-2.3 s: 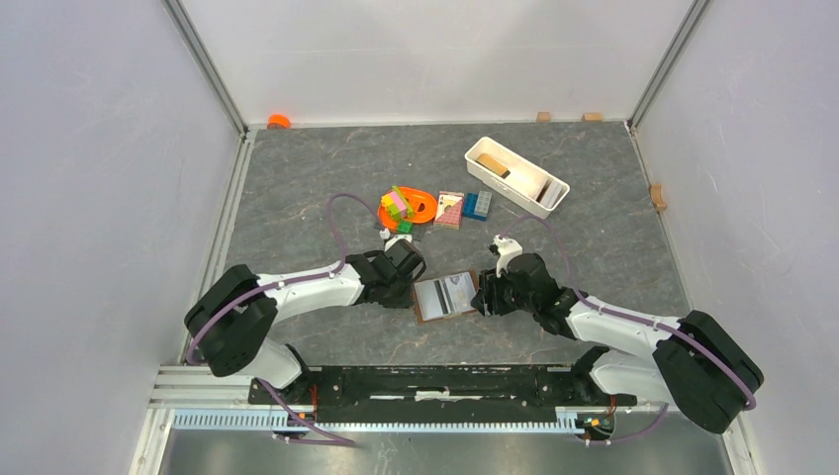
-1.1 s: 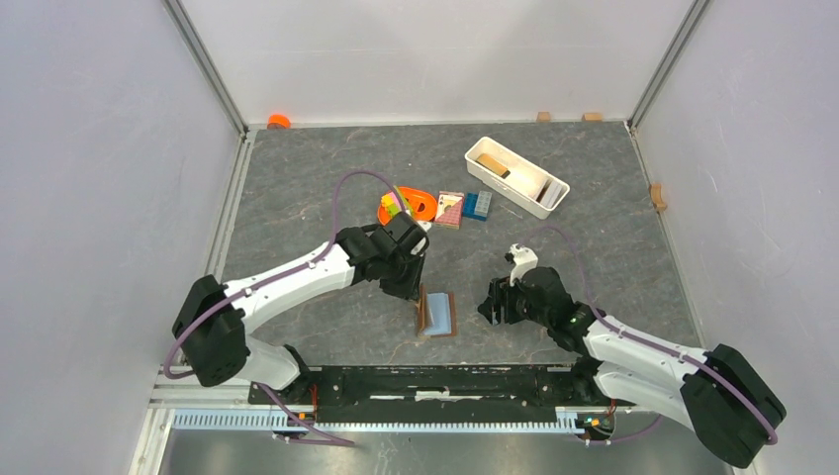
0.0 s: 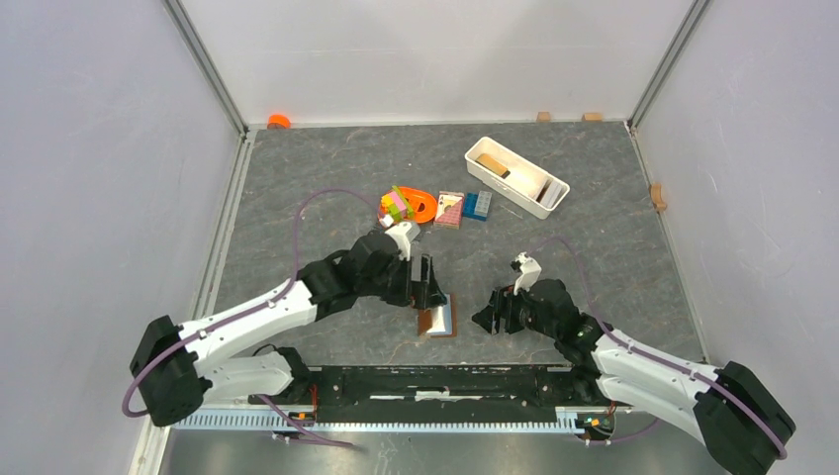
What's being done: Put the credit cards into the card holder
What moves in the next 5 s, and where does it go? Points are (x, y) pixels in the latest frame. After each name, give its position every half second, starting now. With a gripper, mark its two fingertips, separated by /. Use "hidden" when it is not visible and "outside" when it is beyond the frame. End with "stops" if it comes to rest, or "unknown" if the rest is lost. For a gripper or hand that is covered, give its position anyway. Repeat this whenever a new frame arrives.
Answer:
brown leather card holder: (437, 315) (437, 313) (438, 314) (438, 313) (437, 309) (431, 307) (432, 304) (434, 298) (443, 302) (446, 304) (454, 294)
robot's left gripper: (417, 295)/(445, 299) (409, 314)/(427, 315) (415, 315)/(429, 315) (422, 311)/(430, 311) (424, 304)/(429, 304) (416, 313)/(430, 312) (425, 315)/(429, 314) (427, 300)/(427, 300) (434, 311)/(434, 311) (433, 316)/(434, 318) (402, 278)/(427, 278)
robot's right gripper: (472, 318)/(491, 312) (461, 330)/(481, 322) (443, 331)/(464, 323) (438, 324)/(453, 321) (444, 322)/(447, 322) (446, 319)/(446, 319) (446, 318)/(446, 318) (457, 309)/(484, 299) (450, 289)/(469, 266) (452, 292)/(453, 290) (464, 285)/(464, 285)

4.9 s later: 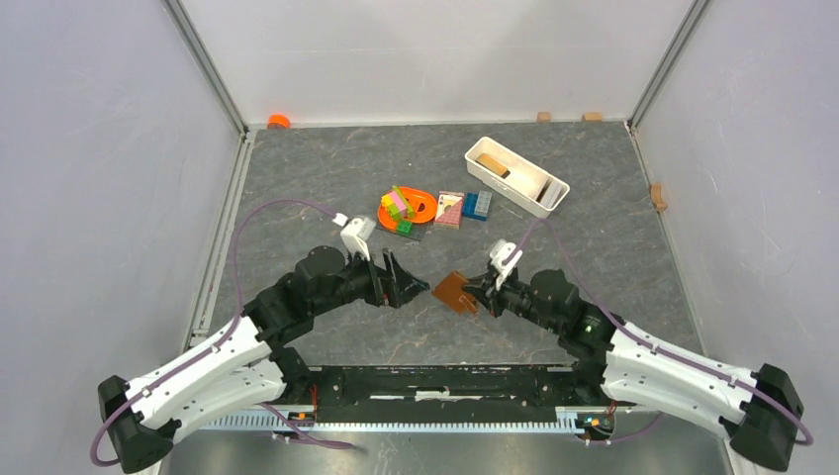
brown leather card holder: (455, 293) (448, 299) (435, 299) (430, 306) (426, 315) (423, 321) (420, 321) (416, 321) (422, 322) (431, 323) (438, 322)
robot's left gripper: (403, 279)/(428, 284) (405, 293)/(425, 276) (415, 301)/(432, 281) (428, 294)/(428, 294) (415, 310)/(426, 307) (395, 310)/(416, 306) (405, 311)/(425, 308) (404, 313)/(422, 310) (400, 318)/(415, 316) (408, 325)/(424, 324) (418, 321)/(428, 320)
robot's right gripper: (464, 282)/(464, 282) (450, 301)/(450, 301) (429, 304)/(429, 304) (423, 327)/(435, 302) (440, 308)/(469, 283) (451, 326)/(472, 316) (441, 327)/(460, 320) (428, 326)/(451, 317) (441, 328)/(465, 318) (453, 319)/(473, 313) (459, 318)/(470, 314)

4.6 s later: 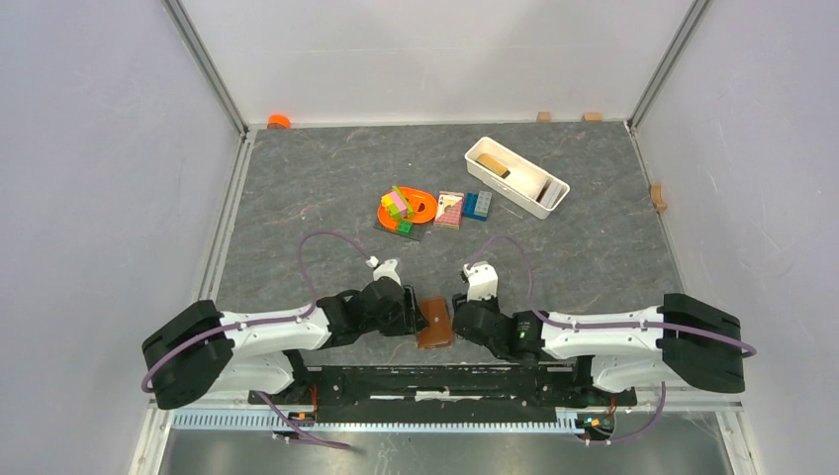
robot's right gripper: (456, 315)/(473, 310) (462, 317)/(469, 315) (477, 314)/(480, 313) (474, 311)/(484, 308) (463, 311)/(475, 308) (463, 314)/(474, 310) (467, 312)/(470, 311) (470, 313)/(471, 313) (475, 316)/(475, 316) (463, 313)/(463, 313) (455, 311)/(455, 311)

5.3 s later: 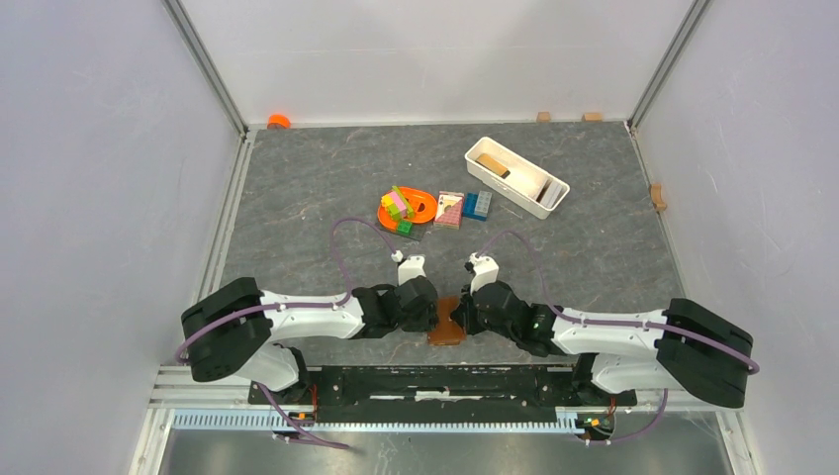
robot's right gripper: (452, 314)/(452, 314) (449, 314)/(449, 314) (448, 315)/(448, 315) (448, 318)/(448, 318) (450, 313)/(452, 313) (452, 316)/(463, 311) (451, 323)/(461, 318) (461, 318)/(462, 317) (466, 308)/(466, 308) (471, 307)/(477, 304) (459, 306)/(474, 299)

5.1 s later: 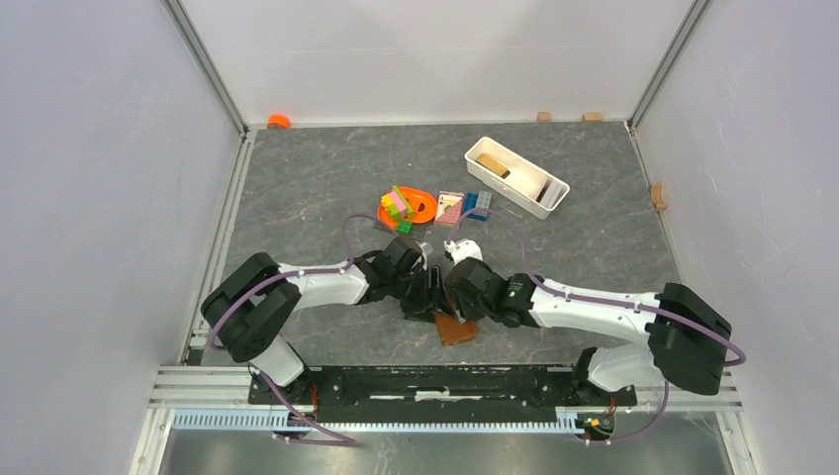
robot's right gripper: (458, 308)/(473, 300) (465, 312)/(472, 308) (470, 310)/(470, 310) (469, 310)/(469, 310) (461, 311)/(461, 311) (460, 313)/(460, 313) (459, 313)/(459, 313) (455, 313)/(455, 313) (458, 316)/(458, 316) stops

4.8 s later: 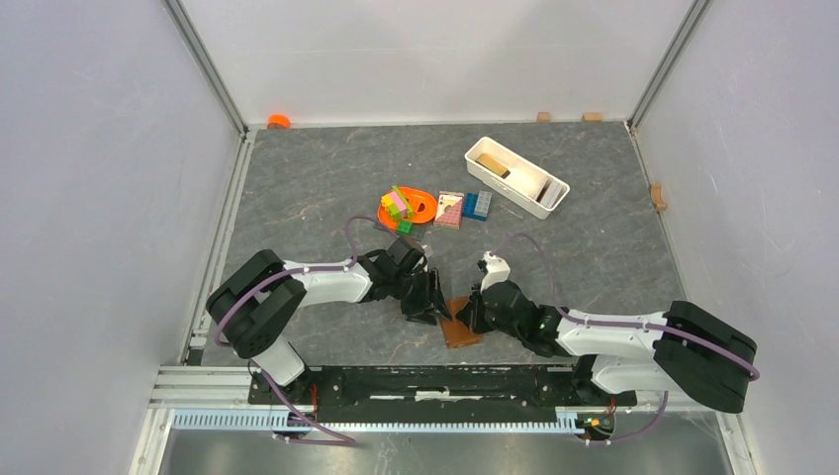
brown leather card holder: (460, 321) (465, 320) (466, 315) (468, 311) (469, 308) (463, 301) (456, 298) (452, 297) (452, 297) (451, 296) (445, 292)
robot's left gripper: (436, 322)/(450, 319) (436, 322)/(449, 318) (429, 317)/(443, 314) (418, 307)/(433, 304) (414, 296)/(429, 294) (412, 288)/(427, 287) (412, 285)/(427, 284) (412, 284)/(427, 283) (410, 279)/(425, 279) (406, 270)/(421, 270) (401, 263)/(418, 263)
robot's right gripper: (461, 316)/(461, 316) (466, 315)/(466, 315) (467, 310)/(467, 310) (467, 306)/(467, 306) (470, 302)/(470, 302) (462, 295)/(462, 295) (454, 293)/(454, 293) (449, 293)/(449, 293) (446, 292)/(446, 292) (441, 293)/(441, 293) (438, 292)/(438, 292)

